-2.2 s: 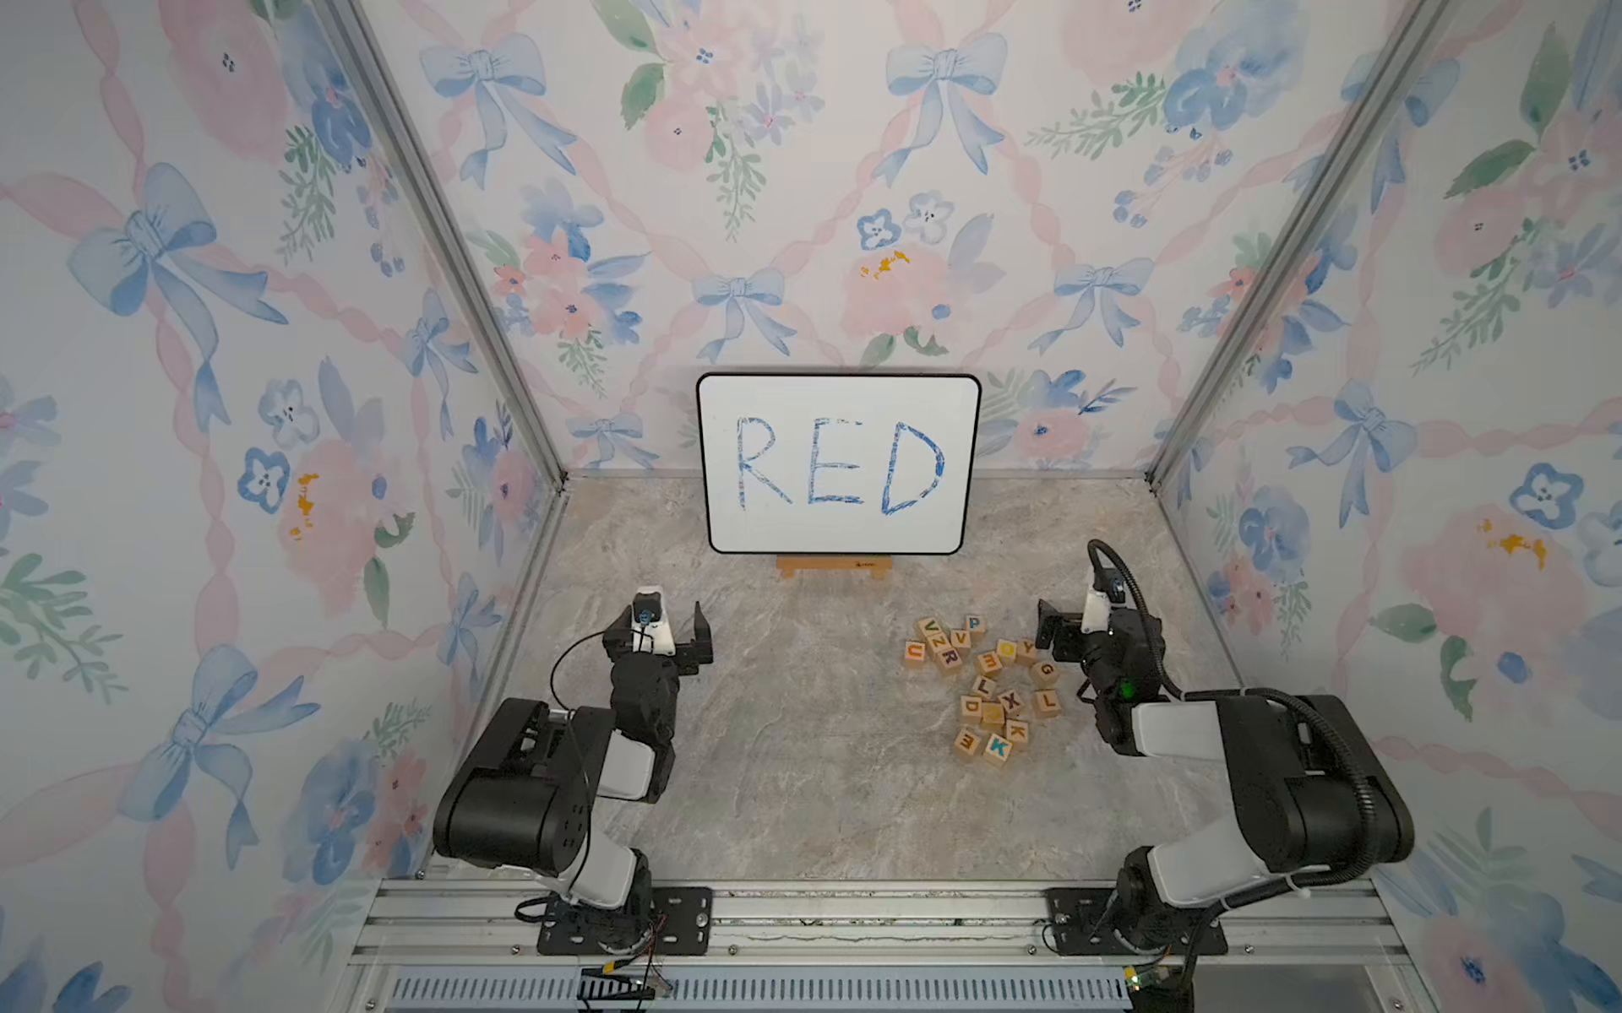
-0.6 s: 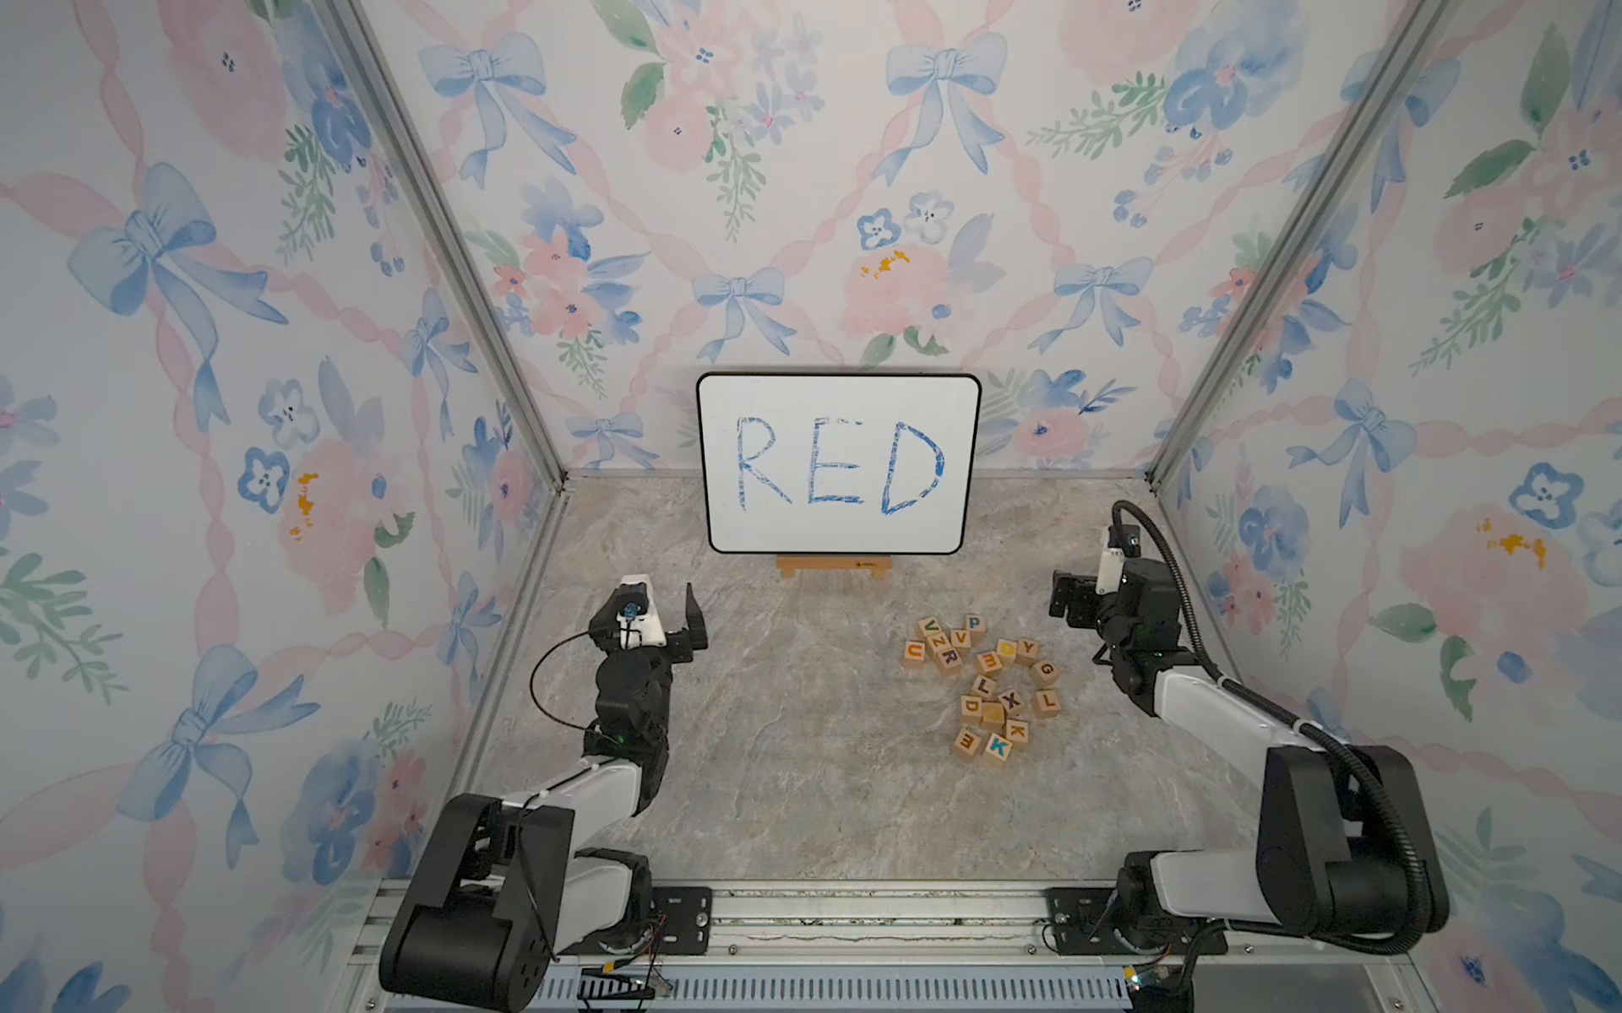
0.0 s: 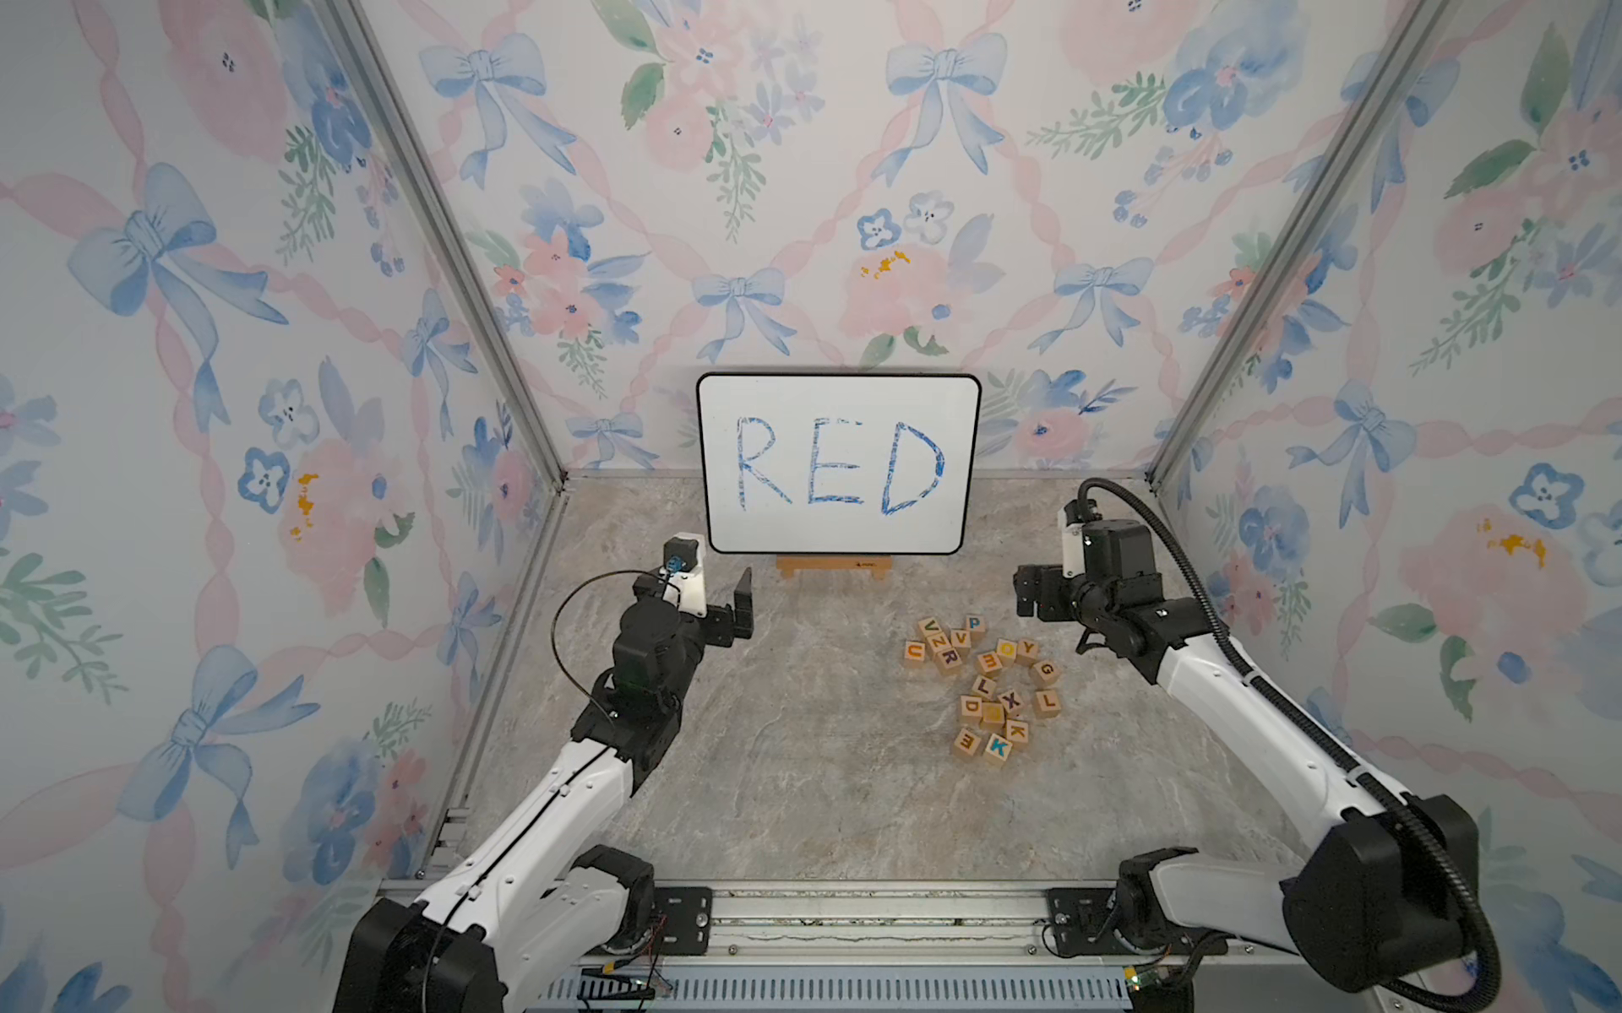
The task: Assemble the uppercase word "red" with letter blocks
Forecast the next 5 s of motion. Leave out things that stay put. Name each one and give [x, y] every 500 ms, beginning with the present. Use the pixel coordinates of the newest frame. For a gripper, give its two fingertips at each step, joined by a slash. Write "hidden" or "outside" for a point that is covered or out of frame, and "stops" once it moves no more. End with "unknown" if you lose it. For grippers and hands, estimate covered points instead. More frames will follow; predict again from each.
left gripper: [677, 572]/[748, 570] [720, 595]/[779, 600] [764, 618]/[810, 630] [786, 628]/[827, 641] [801, 606]/[841, 619] [814, 599]/[854, 612] [824, 598]/[865, 610] [824, 603]/[863, 616] [822, 610]/[858, 622] [819, 617]/[853, 629] [803, 634]/[838, 646]
right gripper: [1016, 572]/[1077, 567] [991, 614]/[1045, 606] [966, 655]/[1013, 646] [936, 663]/[981, 653] [922, 650]/[965, 643] [931, 650]/[971, 642] [937, 655]/[969, 647] [932, 649]/[961, 642] [924, 641]/[953, 633] [916, 632]/[945, 625] [878, 639]/[904, 629]

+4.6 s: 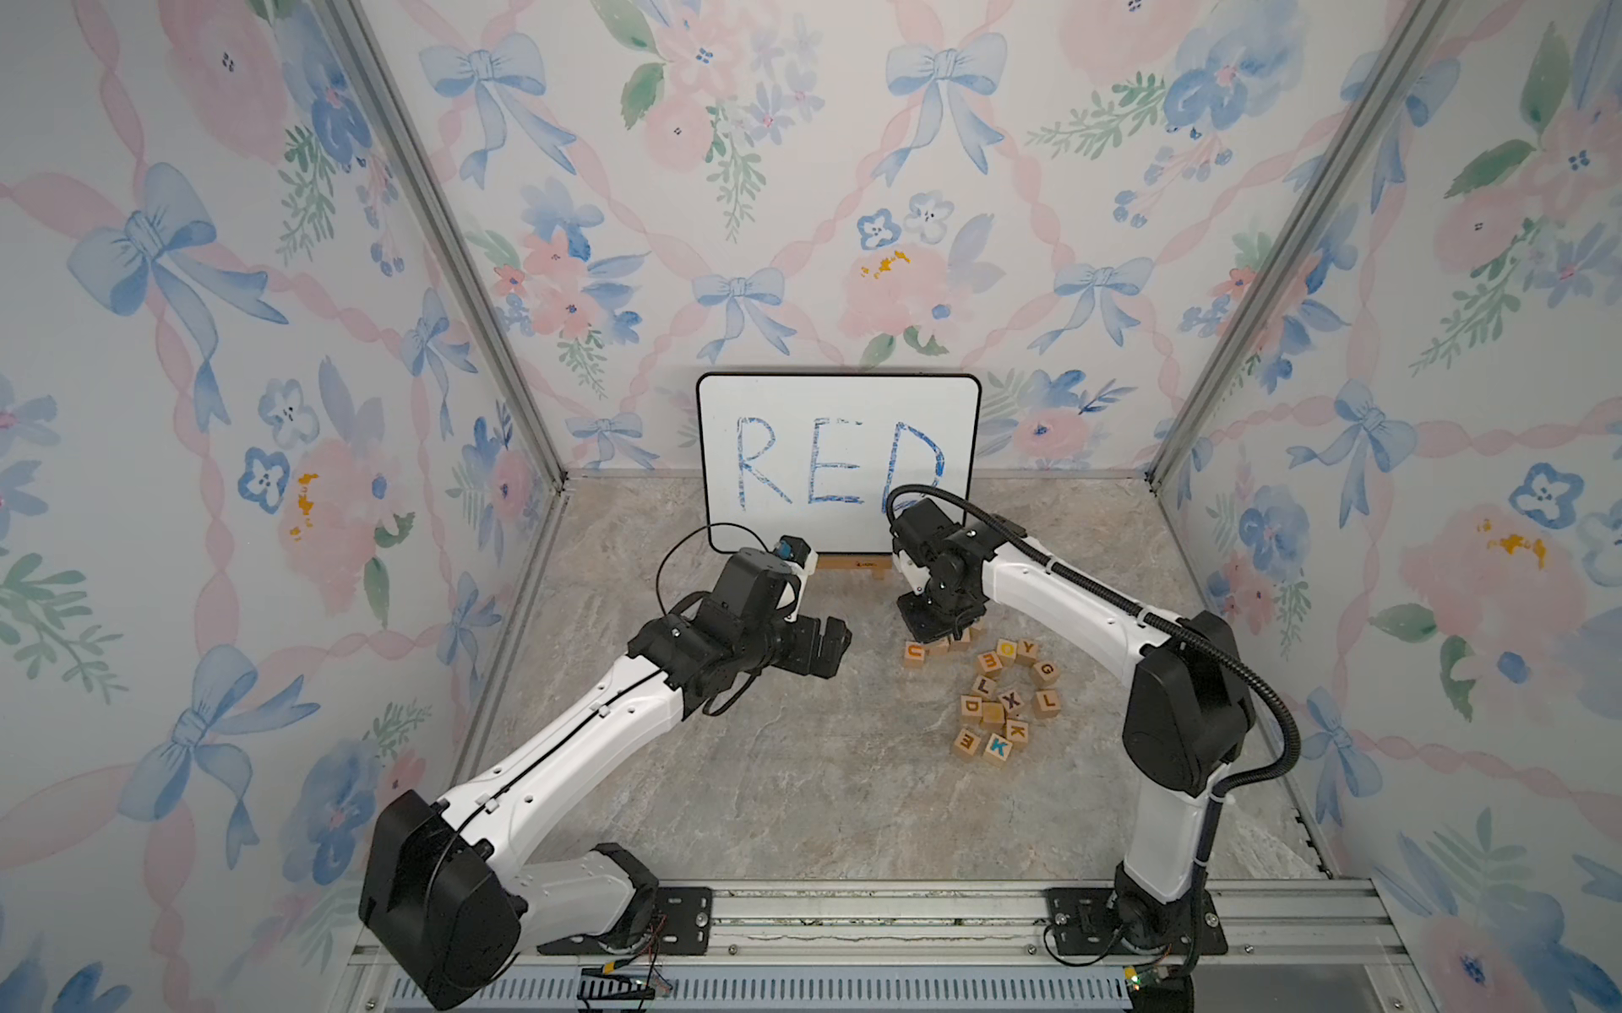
left gripper: [819, 618]/[852, 631] [800, 639]/[834, 650] [777, 661]/[812, 671] [752, 688]/[787, 699] [735, 711]/[770, 724] [730, 719]/[765, 732] [728, 716]/[765, 728] [730, 706]/[768, 718] [737, 695]/[773, 708] [758, 685]/[787, 702] [775, 679]/[803, 695]
right gripper: [915, 631]/[943, 623] [869, 642]/[894, 631] [821, 662]/[844, 650] [780, 690]/[802, 679] [756, 713]/[781, 701] [750, 724]/[777, 707] [743, 715]/[774, 703] [747, 687]/[779, 692] [765, 661]/[795, 682] [812, 661]/[842, 683] [849, 663]/[883, 684]

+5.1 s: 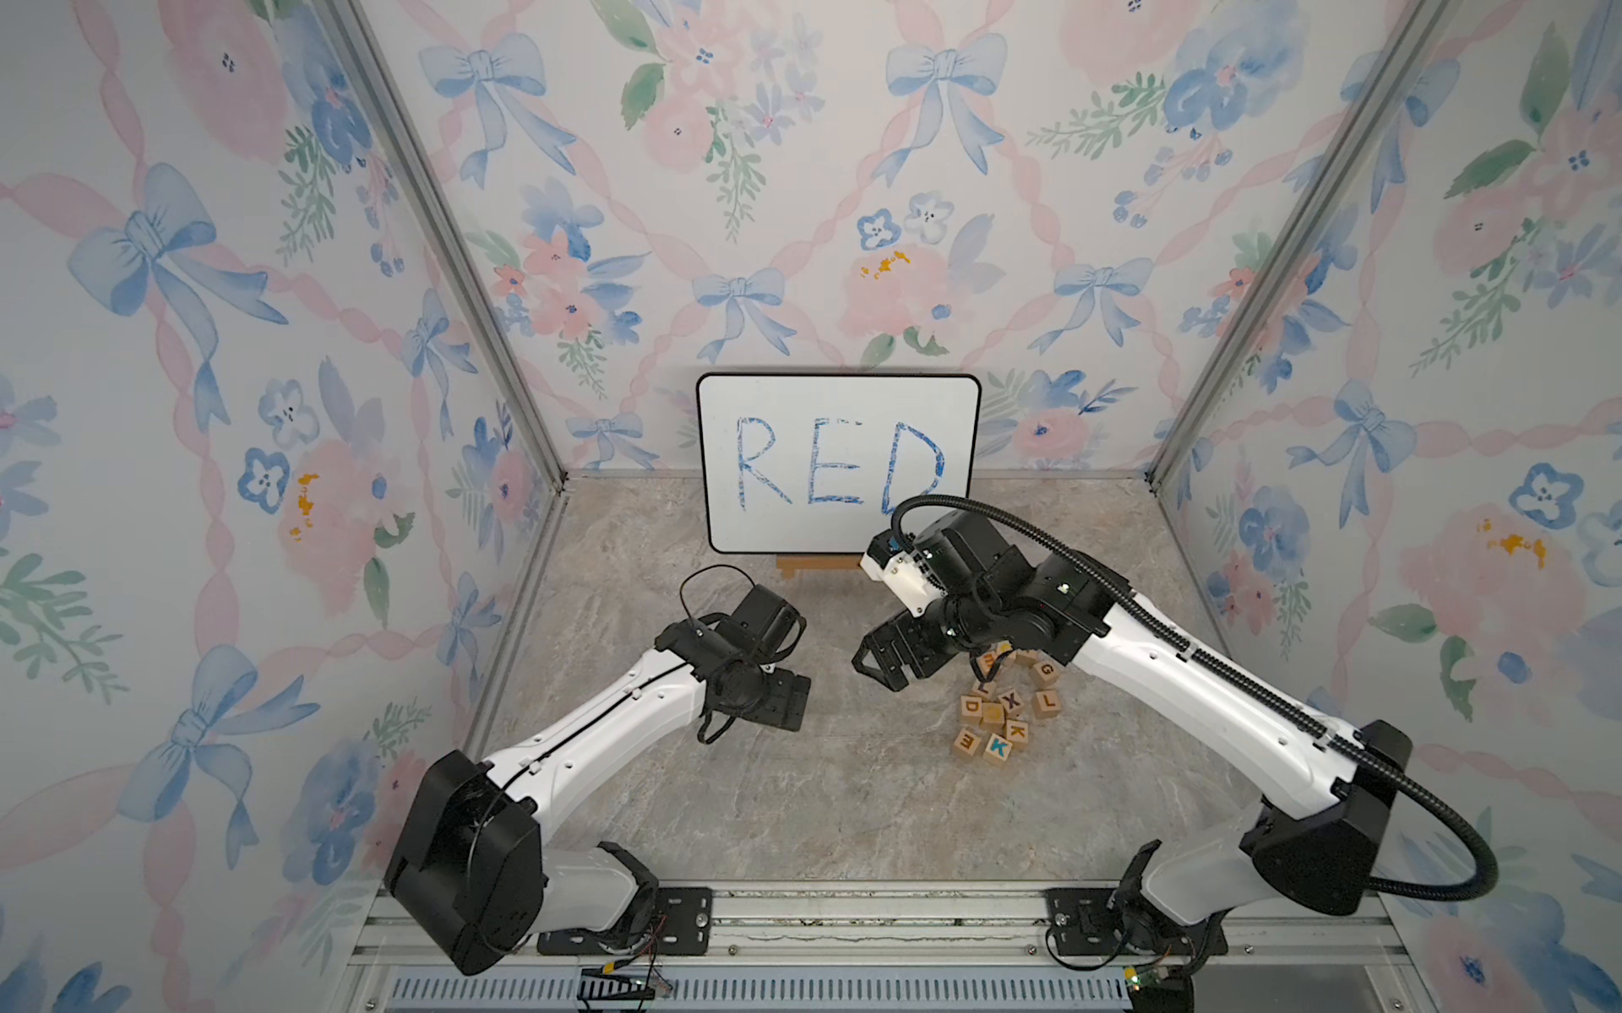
left gripper: [778, 679]/[806, 694] [773, 695]/[801, 707] [768, 705]/[796, 716] [765, 707]/[791, 719] [763, 709]/[788, 719] [753, 685]/[781, 696] [746, 679]/[774, 685] [740, 676]/[773, 681] [745, 666]/[793, 669] [791, 613]/[831, 626] [806, 617]/[845, 630]
right gripper: [854, 664]/[890, 684] [867, 689]/[905, 714] [876, 700]/[918, 727] [882, 690]/[925, 717] [889, 684]/[930, 712] [890, 684]/[930, 712] [886, 685]/[927, 713] [884, 686]/[925, 714] [890, 681]/[928, 709] [905, 674]/[933, 704] [921, 684]/[946, 717]

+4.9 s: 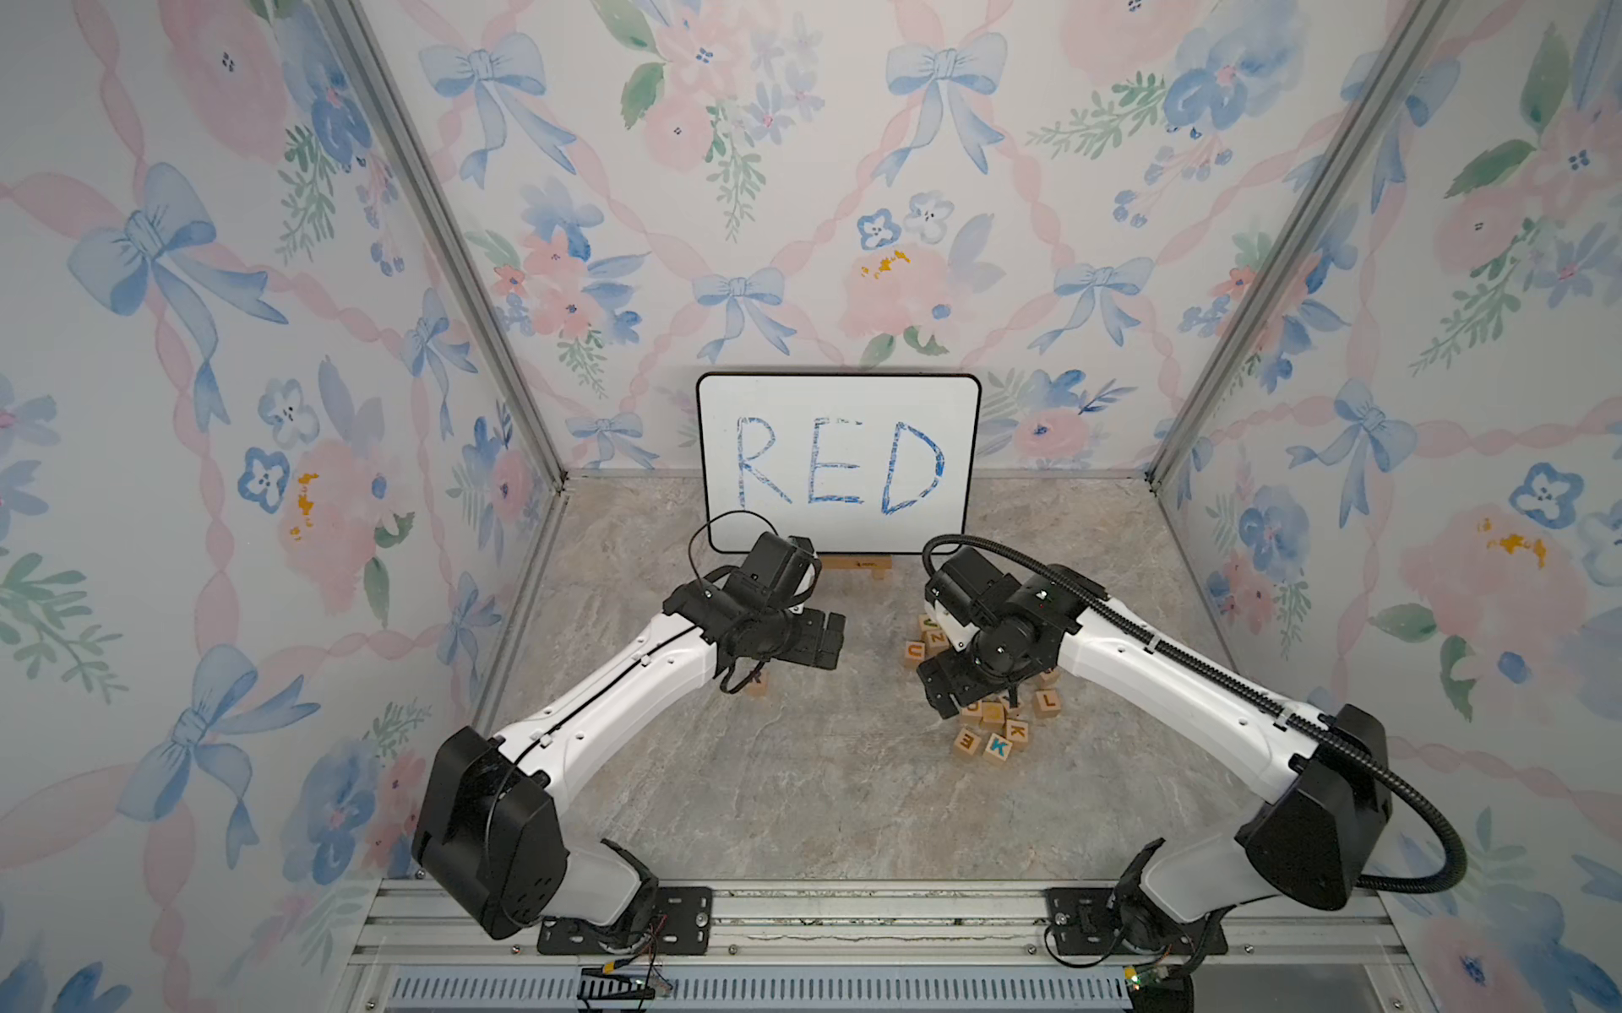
wooden letter block E: [968, 742] [968, 742] [968, 742] [968, 742] [968, 742] hidden hidden hidden hidden [834, 689] [834, 689]
left gripper: [803, 613]/[844, 626] [820, 640]/[854, 657] [822, 654]/[855, 672] [823, 656]/[856, 674] [824, 656]/[857, 674] [825, 653]/[858, 671] [823, 643]/[857, 658] [802, 632]/[839, 642] [780, 635]/[816, 644] stops
right gripper: [920, 681]/[945, 714] [926, 704]/[952, 737] [928, 717]/[953, 746] [936, 734]/[968, 745] [949, 741]/[977, 740] [933, 736]/[961, 736] [897, 712]/[924, 716] [842, 679]/[870, 684] [817, 690]/[845, 682] [807, 698]/[844, 679] [817, 673]/[861, 666]

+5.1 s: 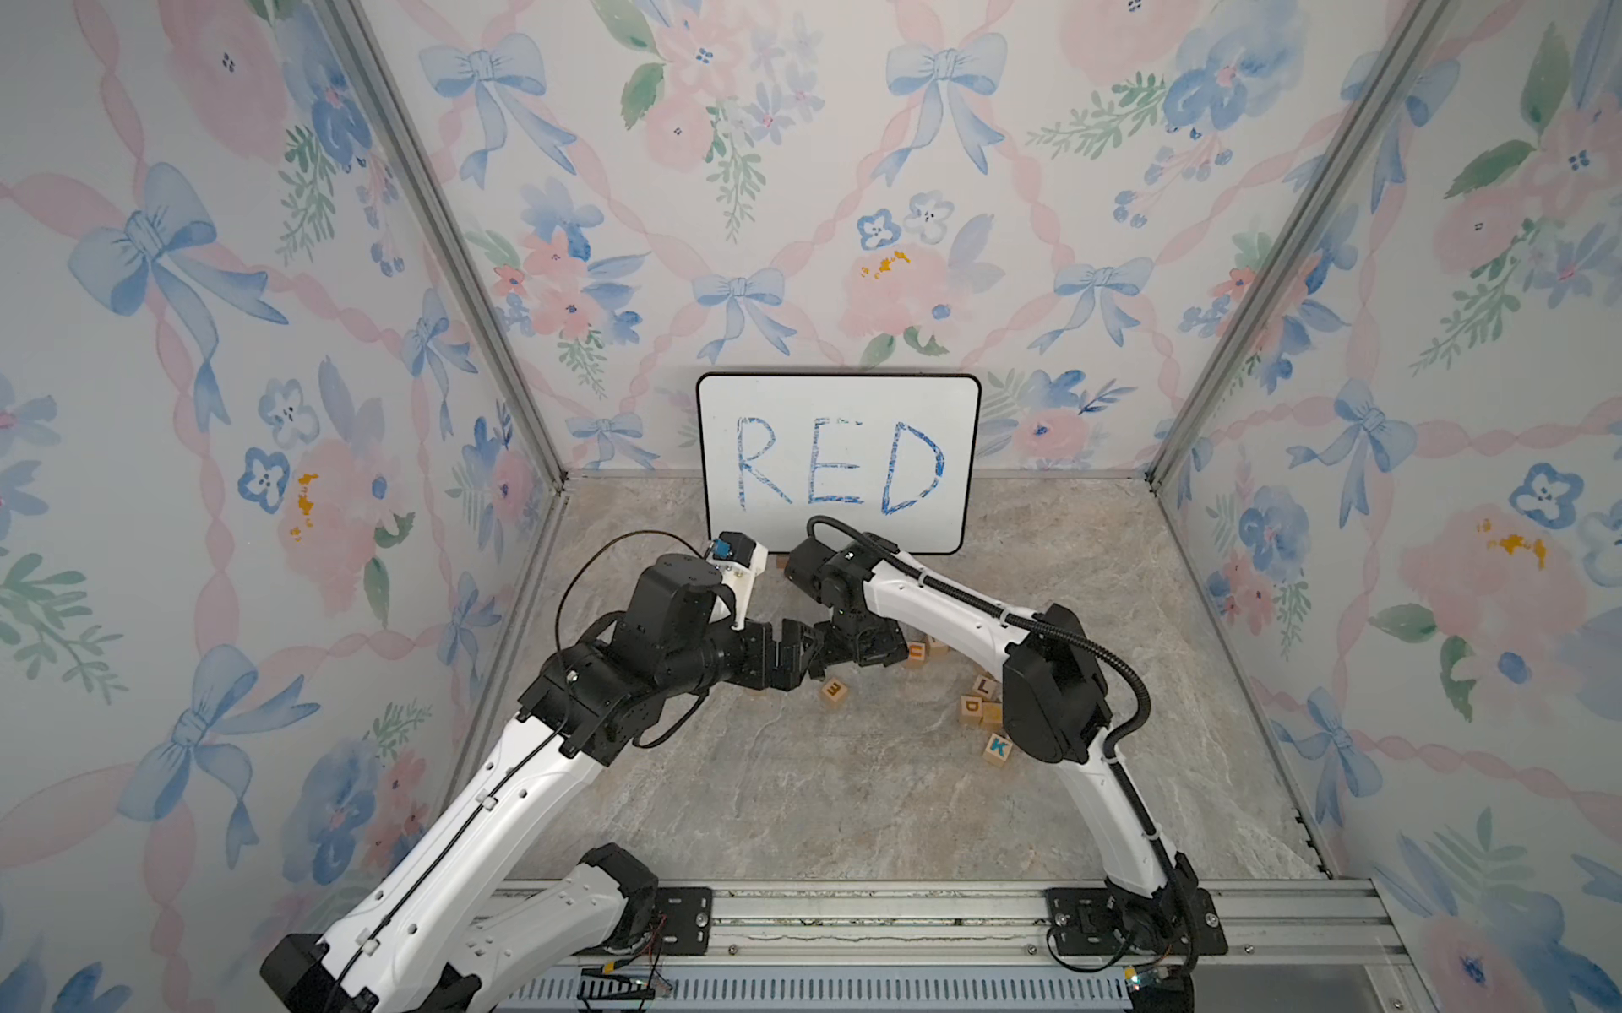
wooden letter block E: [834, 689] [839, 694] [841, 696] [839, 692] [837, 691] [832, 694] [831, 694] [833, 698] [827, 690] [808, 679] [802, 679]
right gripper: [819, 669]/[864, 664] [823, 670]/[874, 678] [826, 672]/[875, 687] [824, 679]/[863, 688] [821, 681]/[857, 684] [816, 686]/[849, 689] [816, 686]/[849, 689] [818, 690]/[849, 693] [812, 684]/[842, 685] [796, 674]/[824, 674] [789, 674]/[817, 674]

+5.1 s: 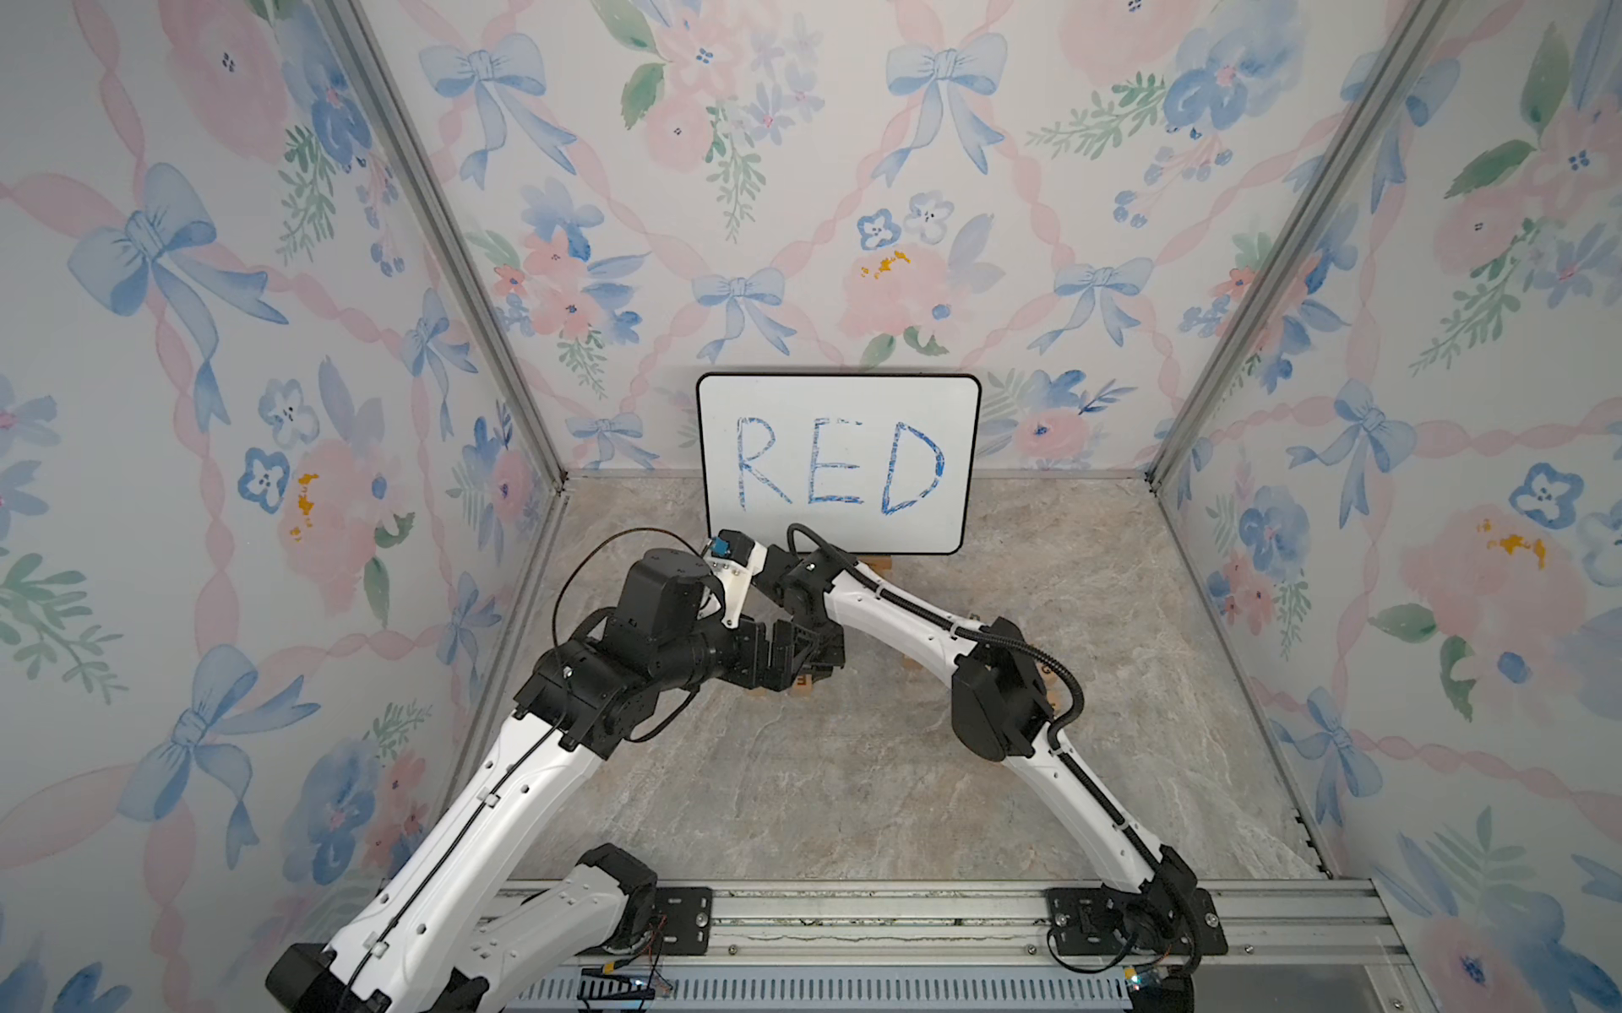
right gripper: [788, 674]/[816, 674] [786, 674]/[814, 674] [786, 674]/[814, 674] [787, 674]/[819, 675] [790, 672]/[829, 676] [795, 671]/[843, 675] stops

